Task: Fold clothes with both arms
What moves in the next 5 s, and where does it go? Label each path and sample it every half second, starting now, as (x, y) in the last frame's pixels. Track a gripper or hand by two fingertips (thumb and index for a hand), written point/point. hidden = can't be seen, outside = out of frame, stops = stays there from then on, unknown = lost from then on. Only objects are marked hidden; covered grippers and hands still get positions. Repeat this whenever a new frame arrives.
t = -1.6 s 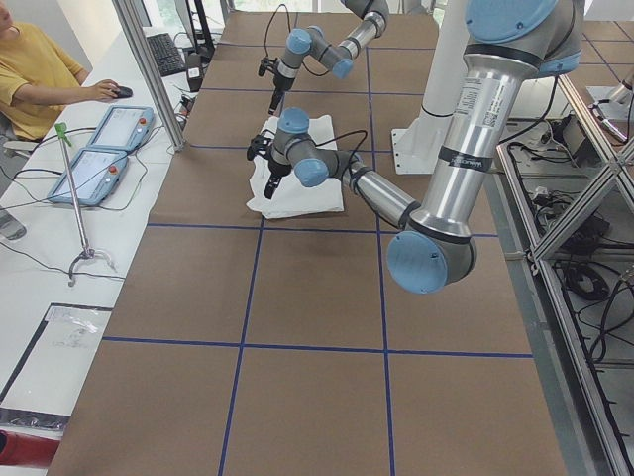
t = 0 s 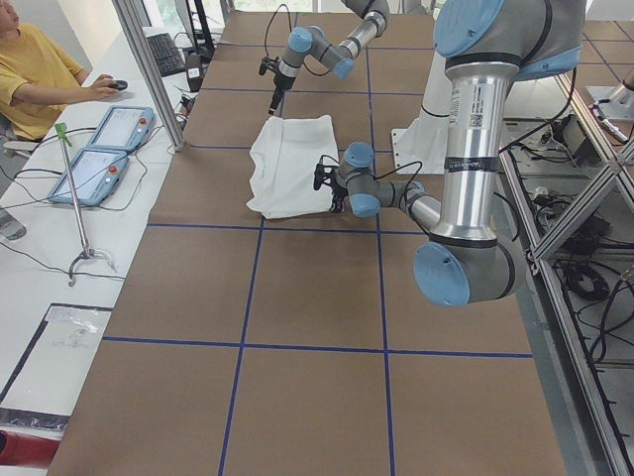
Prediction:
white garment: (295, 169) (291, 173) (287, 178) (275, 185) (258, 194) (253, 197) (253, 197) (253, 197) (253, 197) (255, 196) (262, 189)
black computer mouse: (118, 85) (121, 87) (123, 88) (131, 88) (141, 86) stops
hand (person's right) on the left: (112, 82)/(119, 87) (113, 84)/(120, 89) (114, 85)/(121, 90) (115, 86)/(123, 92) (114, 86)/(123, 92) (110, 86)/(117, 91) (110, 86)/(116, 91) (110, 86)/(116, 91) (110, 86)/(116, 91) (104, 90)/(110, 96) (77, 111)/(80, 117)
robot's left gripper: (332, 211)/(334, 195) (333, 205)/(333, 203) (324, 212)/(324, 212) (262, 223)/(262, 222) (200, 218)/(201, 218) (194, 220)/(204, 209) (198, 217)/(213, 201) (202, 218)/(216, 202) stops
robot's right gripper: (271, 114)/(275, 102) (271, 114)/(275, 102) (271, 114)/(275, 102) (271, 114)/(275, 102) (271, 114)/(275, 103) (271, 119)/(275, 108) (266, 145)/(270, 134) (264, 160)/(268, 151) (265, 161)/(268, 153) (266, 161)/(268, 155) (268, 155)/(268, 155)

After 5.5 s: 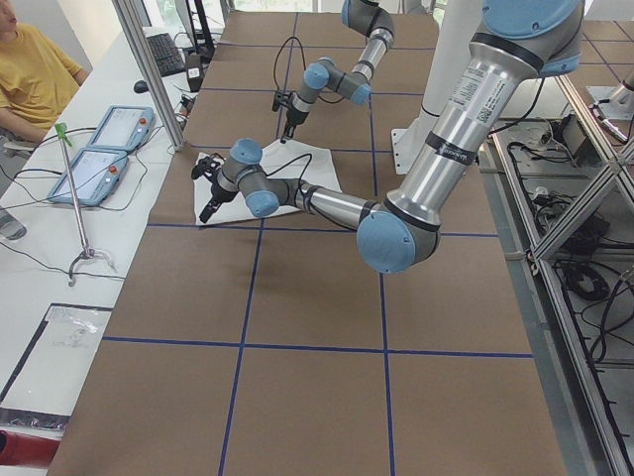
white garment: (269, 182) (283, 167) (293, 157) stops
hand (person's right) on the left: (48, 133)/(49, 140) (48, 131)/(51, 138) (49, 124)/(54, 131) (52, 105)/(59, 110) (53, 100)/(61, 106) stops
robot's right gripper: (288, 140)/(288, 139) (315, 126)/(315, 126) (316, 127)/(316, 121) (312, 136)/(313, 122) (280, 141)/(285, 126) (274, 142)/(280, 126) (276, 142)/(281, 125) (277, 141)/(281, 124) (279, 130)/(281, 111) (282, 118)/(281, 99) (292, 125)/(294, 108)

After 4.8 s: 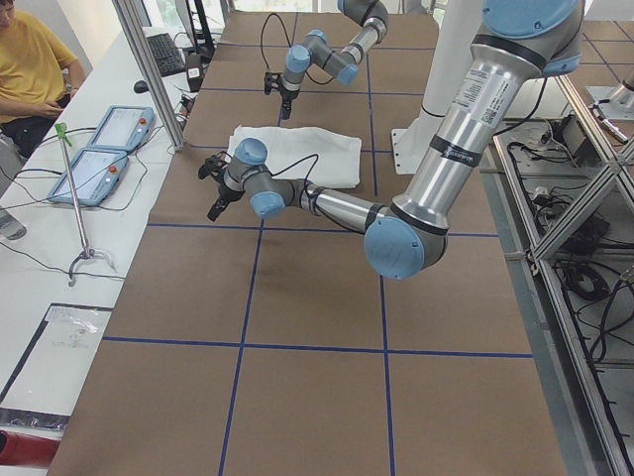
robot's left gripper: (212, 219)/(227, 202) (212, 219)/(227, 202) (212, 219)/(227, 202) (212, 218)/(227, 201) (216, 212)/(231, 195) (252, 195)/(263, 173) (319, 180)/(322, 157) (342, 184)/(342, 162) (348, 190)/(348, 170) (349, 180)/(349, 180) (349, 178)/(349, 178)
robot's right gripper: (285, 119)/(285, 102) (311, 139)/(314, 122) (326, 143)/(329, 126) (338, 132)/(339, 113) (338, 119)/(338, 101) (332, 119)/(331, 108) (334, 115)/(335, 107) (334, 115)/(336, 108) (335, 115)/(336, 108) (337, 117)/(340, 111) (346, 127)/(353, 120)

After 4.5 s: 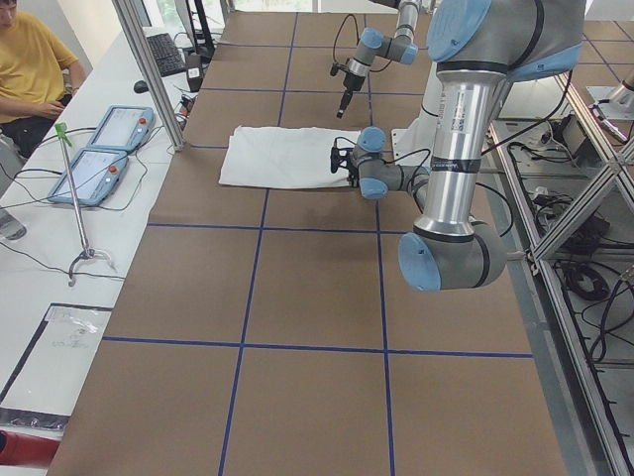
white garment: (292, 158) (292, 158) (292, 158) (292, 158) (292, 158) (292, 158) (294, 156) (301, 153) (308, 149) stops
robot's left gripper: (349, 180)/(349, 179) (349, 178)/(349, 178) (349, 177)/(349, 176) (349, 176)/(349, 175) (350, 174)/(350, 174) (350, 174)/(350, 174) (350, 173)/(350, 173) (352, 168)/(352, 167) (360, 145)/(360, 145) (374, 123)/(374, 122) (359, 133)/(359, 133)
robot's right gripper: (338, 118)/(341, 112) (347, 128)/(354, 121) (352, 134)/(360, 125) (352, 139)/(361, 129) (351, 144)/(361, 134) (350, 147)/(360, 137) (350, 146)/(356, 141) (350, 142)/(351, 141) (363, 112)/(364, 112) (374, 98)/(375, 97) (353, 105)/(354, 104)

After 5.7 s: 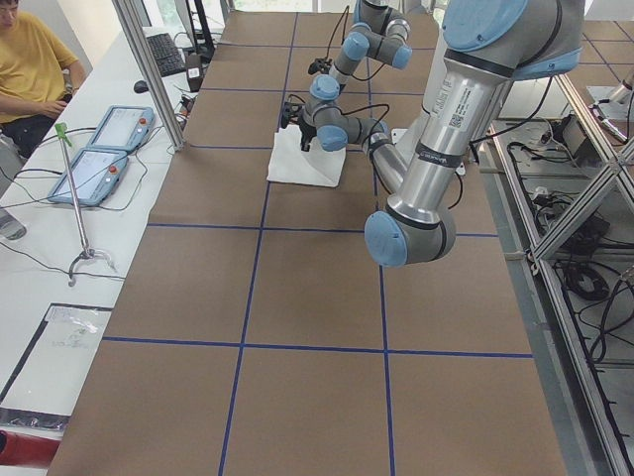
hand (person's right) on the left: (62, 102)/(67, 108) (62, 102)/(67, 108) (62, 102)/(67, 108) (61, 102)/(66, 109) (60, 103)/(65, 110) (44, 124)/(44, 131) (23, 154)/(17, 160) (25, 151)/(24, 157) stops
hand (person's left) on the right: (69, 93)/(68, 101) (69, 93)/(68, 101) (69, 93)/(68, 101) (69, 94)/(68, 101) (69, 95)/(68, 102) (60, 110)/(56, 118) (45, 132)/(38, 142) stops
robot's left gripper: (302, 149)/(302, 148) (284, 163)/(284, 163) (278, 166)/(278, 165) (277, 166)/(278, 165) (262, 173)/(267, 161) (251, 181)/(262, 163) (251, 181)/(262, 163) (251, 180)/(262, 162) (254, 178)/(264, 160) (274, 180)/(282, 162) (286, 180)/(293, 163)
robot's right gripper: (315, 116)/(316, 115) (295, 130)/(296, 130) (289, 131)/(290, 130) (287, 129)/(288, 128) (281, 129)/(288, 121) (294, 142)/(302, 130) (292, 145)/(299, 132) (269, 137)/(277, 123) (254, 124)/(260, 109) stops

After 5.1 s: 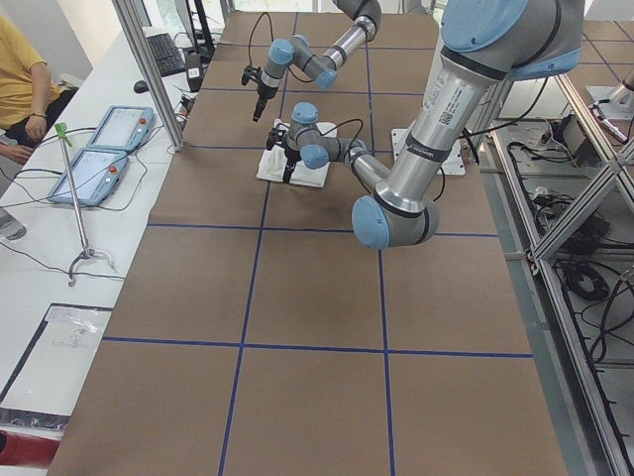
hand (person's left) on the right: (45, 130)/(38, 140) (45, 124)/(43, 133) (46, 119)/(49, 127) (52, 111)/(55, 119) (59, 104)/(62, 111) (67, 96)/(69, 103) stops
robot's left gripper: (285, 182)/(292, 165) (264, 183)/(269, 167) (221, 195)/(228, 179) (216, 187)/(228, 171) (209, 206)/(230, 190) (226, 295)/(248, 269) (258, 347)/(274, 314) (275, 351)/(288, 316) (282, 352)/(294, 317) stops
robot's right gripper: (255, 121)/(260, 108) (255, 121)/(260, 108) (257, 121)/(262, 108) (258, 110)/(262, 99) (272, 61)/(271, 51) (296, 23)/(294, 14) (325, 13)/(324, 4) stops

